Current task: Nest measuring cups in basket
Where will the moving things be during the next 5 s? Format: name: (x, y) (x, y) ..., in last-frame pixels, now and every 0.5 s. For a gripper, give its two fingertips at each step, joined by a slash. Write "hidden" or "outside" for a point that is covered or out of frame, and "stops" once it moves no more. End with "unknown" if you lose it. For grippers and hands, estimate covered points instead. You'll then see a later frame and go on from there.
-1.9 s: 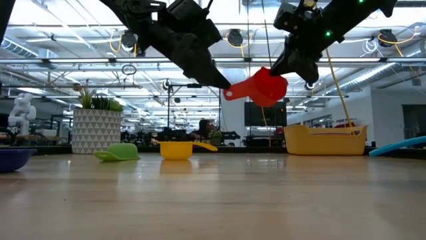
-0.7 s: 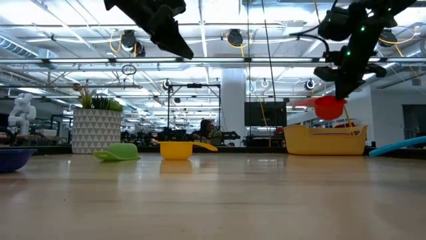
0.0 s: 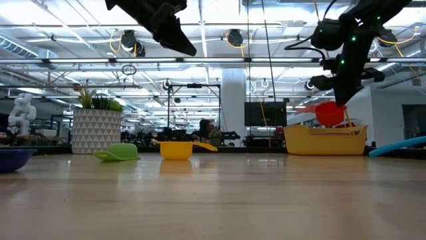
red measuring cup: (326, 113) (324, 122) (325, 127) (326, 133) (328, 138) stops
robot's left gripper: (196, 55)/(196, 53) (196, 55)/(196, 54) (196, 55)/(196, 53) (197, 54)/(197, 52) (199, 51)/(199, 49) (199, 50)/(199, 48) (199, 50)/(199, 48) (199, 50)/(198, 48) (199, 49)/(199, 47) (217, 11)/(215, 5) (258, 15)/(255, 7)
robot's right gripper: (340, 106)/(340, 106) (337, 114)/(337, 114) (336, 117)/(338, 117) (325, 113)/(331, 112) (311, 116)/(315, 116) (322, 130)/(322, 130) (323, 136)/(323, 136) (318, 134)/(318, 134) (310, 116)/(310, 116) (297, 85)/(297, 85) (301, 78)/(301, 78)

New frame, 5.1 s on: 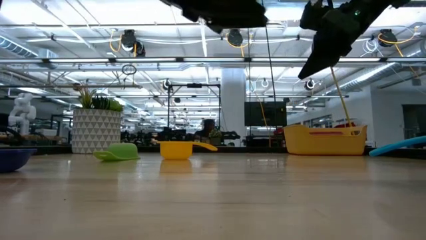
light blue measuring cup: (418, 143) (418, 143) (418, 143) (418, 143) (418, 143) (418, 143) hidden hidden hidden (422, 131) (403, 142)
robot's left gripper: (267, 22)/(265, 15) (329, 57)/(333, 50) (367, 74)/(379, 62) (376, 106)/(403, 95) (379, 131)/(410, 127) (386, 165)/(417, 172) (403, 165)/outside (421, 152)/outside (416, 156)/outside (374, 139)/(384, 136) (332, 137)/(337, 135)
robot's right gripper: (301, 77)/(301, 77) (306, 78)/(306, 78) (309, 81)/(309, 81) (309, 81)/(309, 81) (308, 80)/(308, 80) (307, 80)/(307, 80) (307, 79)/(307, 79) (307, 79)/(307, 79) (307, 79)/(307, 79) (308, 80)/(308, 80) (321, 89)/(321, 89)

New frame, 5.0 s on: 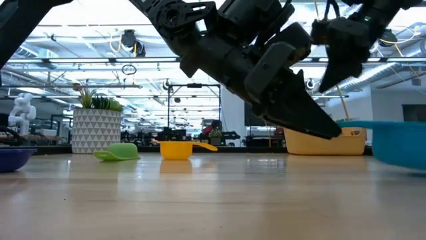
light blue measuring cup: (403, 142) (400, 144) (401, 144) (401, 144) (392, 142) (358, 120) (341, 113) (325, 107) (318, 111) (320, 119) (319, 122)
robot's left gripper: (332, 137)/(337, 135) (329, 136)/(333, 134) (330, 134)/(335, 132) (331, 134)/(336, 131) (313, 135)/(318, 138) (227, 100)/(225, 101) (204, 125)/(203, 128) (206, 129)/(204, 132) (212, 124)/(210, 127) stops
robot's right gripper: (321, 89)/(321, 89) (360, 89)/(361, 96) (418, 104)/(418, 111) (421, 131)/(419, 137) (403, 136)/(403, 136) (355, 109)/(355, 109) (328, 78)/(328, 78) (332, 91)/(332, 91) (333, 109)/(333, 109) (334, 114)/(334, 114) (332, 120)/(332, 120)

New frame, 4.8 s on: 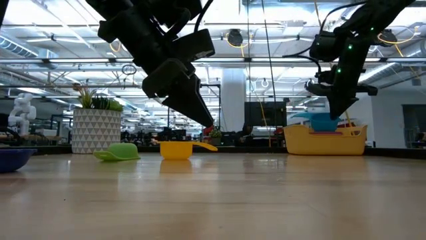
light blue measuring cup: (321, 121) (317, 123) (321, 131) (324, 136) stops
robot's left gripper: (212, 124)/(211, 126) (212, 124)/(211, 126) (212, 124)/(211, 126) (213, 123)/(211, 126) (191, 98)/(189, 99) (182, 96)/(184, 95) (178, 96)/(182, 93) (188, 123)/(195, 117) (187, 149)/(199, 139) (191, 150)/(196, 144) (196, 145)/(196, 145)
robot's right gripper: (334, 118)/(334, 118) (329, 120)/(329, 120) (329, 120)/(332, 120) (322, 115)/(330, 115) (302, 82)/(307, 86) (302, 80)/(303, 84) (299, 75)/(299, 79) (294, 71)/(295, 75) stops

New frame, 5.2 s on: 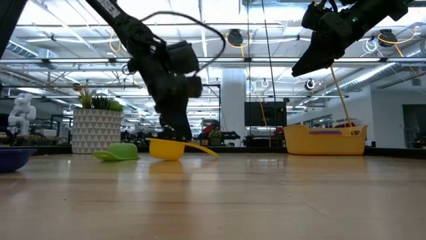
yellow measuring cup: (172, 149) (170, 150) (170, 150) (171, 151) (175, 151) (176, 151) (180, 150) (183, 151) (196, 151) (200, 151) (201, 151)
robot's left gripper: (190, 140)/(190, 140) (152, 132)/(152, 132) (143, 141)/(143, 141) (147, 145)/(147, 145) (161, 128)/(161, 128) (164, 127)/(159, 133) (168, 134)/(161, 145) (178, 140)/(169, 152) (188, 142)/(179, 154) (186, 134)/(178, 148) (182, 141)/(175, 153)

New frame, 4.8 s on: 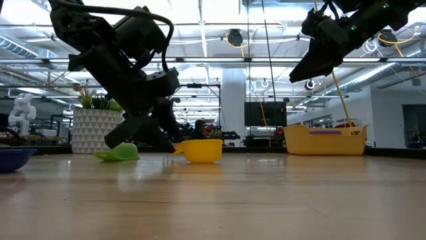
yellow measuring cup: (200, 151) (201, 152) (200, 151) (215, 127) (224, 111) (227, 103) (223, 87) (224, 81) (221, 85) stops
robot's left gripper: (182, 140)/(174, 153) (188, 138)/(181, 149) (199, 148)/(192, 160) (207, 135)/(207, 136) (214, 121)/(214, 121) (215, 109)/(215, 110) (212, 84)/(212, 84) (215, 71)/(215, 72) stops
robot's right gripper: (292, 77)/(293, 81) (291, 76)/(292, 80) (291, 76)/(292, 80) (291, 75)/(291, 79) (288, 72)/(290, 78) (280, 75)/(286, 80) (248, 72)/(252, 81) (248, 74)/(253, 83) (248, 79)/(253, 88) (235, 84)/(239, 94) (233, 89)/(235, 94)

